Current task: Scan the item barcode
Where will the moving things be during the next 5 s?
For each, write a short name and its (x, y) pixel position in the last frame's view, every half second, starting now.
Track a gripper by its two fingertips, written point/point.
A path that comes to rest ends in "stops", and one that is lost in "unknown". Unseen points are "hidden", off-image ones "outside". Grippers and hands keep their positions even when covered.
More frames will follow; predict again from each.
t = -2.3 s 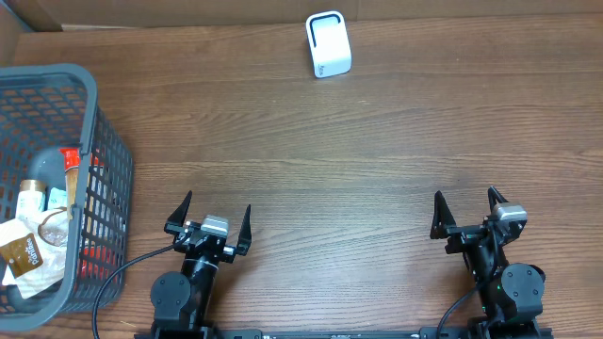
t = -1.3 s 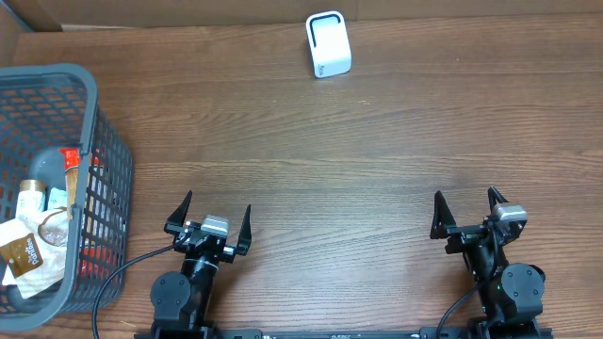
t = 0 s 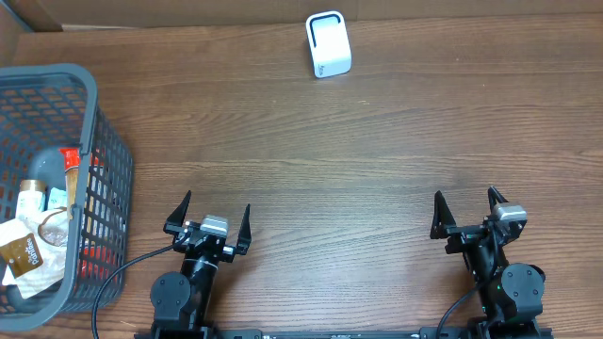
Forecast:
spaghetti pack with orange ends: (83, 213) (83, 213) (83, 213) (83, 213) (83, 213) (83, 213) (83, 213) (83, 213) (84, 210) (86, 205) (73, 186)
robot's left gripper: (193, 193)/(243, 205) (182, 188)/(237, 198) (167, 139)/(226, 148) (177, 97)/(234, 97) (9, 184)/(38, 127) (27, 228)/(51, 176) (57, 236)/(85, 194) (70, 237)/(96, 199) (83, 208)/(107, 185) (97, 192)/(98, 191) (61, 167)/(61, 167)

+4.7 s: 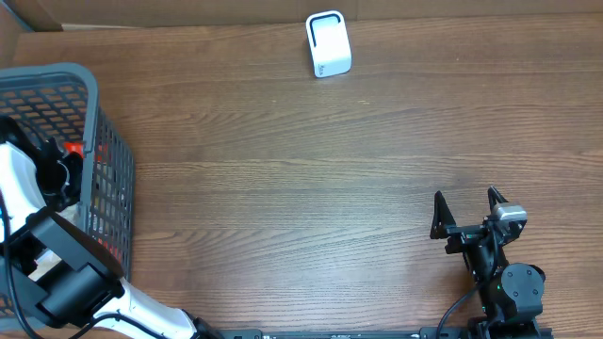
spaghetti pack with orange ends: (87, 203) (64, 174) (81, 188) (85, 188) (84, 187) (84, 187) (79, 191) (32, 156) (91, 130) (192, 106) (281, 96)
robot's left gripper: (94, 191)/(95, 191) (54, 164)/(54, 164) (75, 194)/(76, 193) (69, 208)/(87, 190) (62, 199)/(89, 171) (80, 204)/(99, 187) (85, 198)/(88, 196) (30, 152)/(34, 149) (5, 82)/(9, 79) (189, 63)/(193, 63) (314, 85)/(318, 85)

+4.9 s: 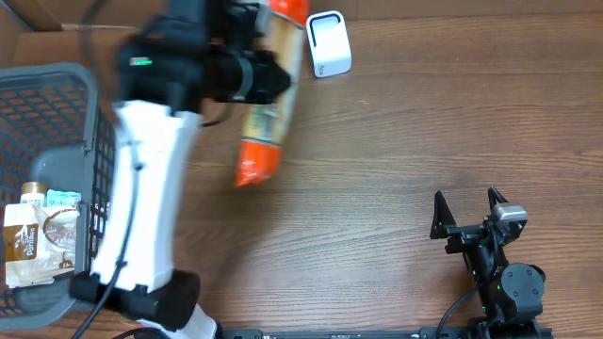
spaghetti pack with orange ends: (273, 87) (313, 135) (339, 163) stops
white and brown food pouch: (42, 243) (42, 243) (42, 243) (42, 243) (42, 243) (42, 243) (43, 242) (44, 241) (44, 240) (46, 219) (51, 209)
small teal packet: (64, 212) (64, 212) (64, 212) (64, 212) (64, 212) (64, 212) (64, 212) (64, 212) (64, 212) (64, 199) hidden
robot's left gripper: (287, 82)/(291, 82) (356, 138)/(359, 137) (341, 162)/(344, 161) (317, 154)/(350, 152) (274, 115)/(308, 112) (91, 140)/(131, 108) (45, 241)/(56, 195) (65, 278)/(71, 232) (76, 294)/(84, 247) (73, 267)/(77, 237) (87, 225)/(87, 225)

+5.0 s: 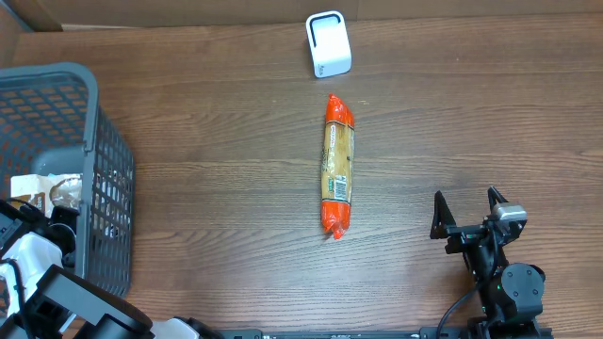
white and brown food pouch: (51, 209) (52, 201) (53, 193) (53, 185) (52, 179) (51, 185) (49, 199) (46, 213) (49, 202) (52, 190) (52, 178)
robot's left gripper: (87, 225)/(87, 225) (72, 207)/(72, 207) (70, 209)/(80, 190) (80, 214)/(91, 194) (82, 197)/(83, 196) (79, 186)/(79, 186) (72, 223)/(72, 223) (85, 240)/(85, 228) (82, 248)/(88, 209) (73, 234)/(86, 194) (68, 212)/(82, 175)

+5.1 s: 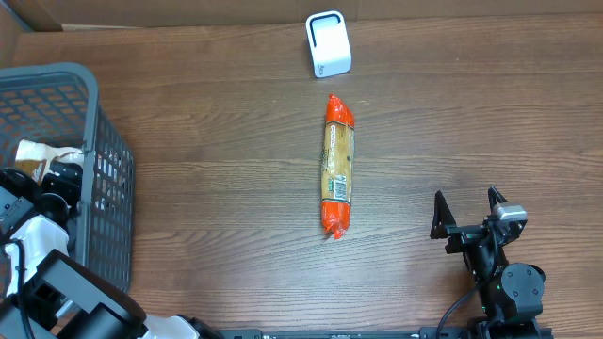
white and brown food pouch: (52, 176) (52, 173) (54, 174) (84, 147) (115, 120) (146, 92) (264, 138) (294, 167) (285, 168) stops
robot's left gripper: (60, 205)/(76, 168) (62, 186)/(83, 151) (76, 177)/(77, 177) (46, 161)/(46, 161) (45, 142)/(45, 142) (165, 113)/(165, 113) (287, 150)/(287, 150) (285, 166)/(321, 160) (229, 139)/(278, 131) (148, 200)/(205, 180) (130, 234)/(184, 208)

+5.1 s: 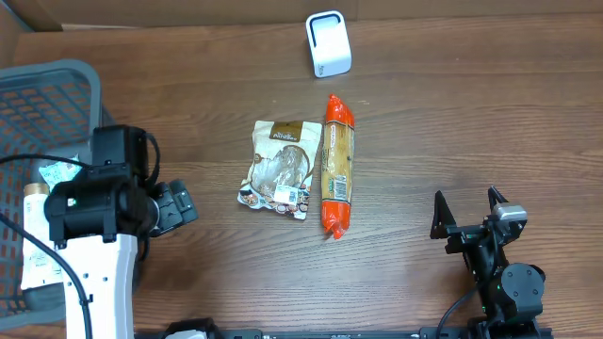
small teal packet: (64, 185) (63, 186) hidden (61, 186) (61, 186) (61, 186) (62, 187) (63, 188) (64, 188) (60, 179) (47, 157)
robot's left gripper: (126, 238)/(180, 210) (110, 247)/(161, 213) (120, 190)/(169, 162) (6, 176)/(48, 125) (1, 222)/(26, 169) (27, 210)/(65, 177) (48, 198)/(88, 174) (50, 205)/(83, 187) (66, 195)/(67, 195) (54, 174)/(54, 174) (7, 101)/(7, 101)

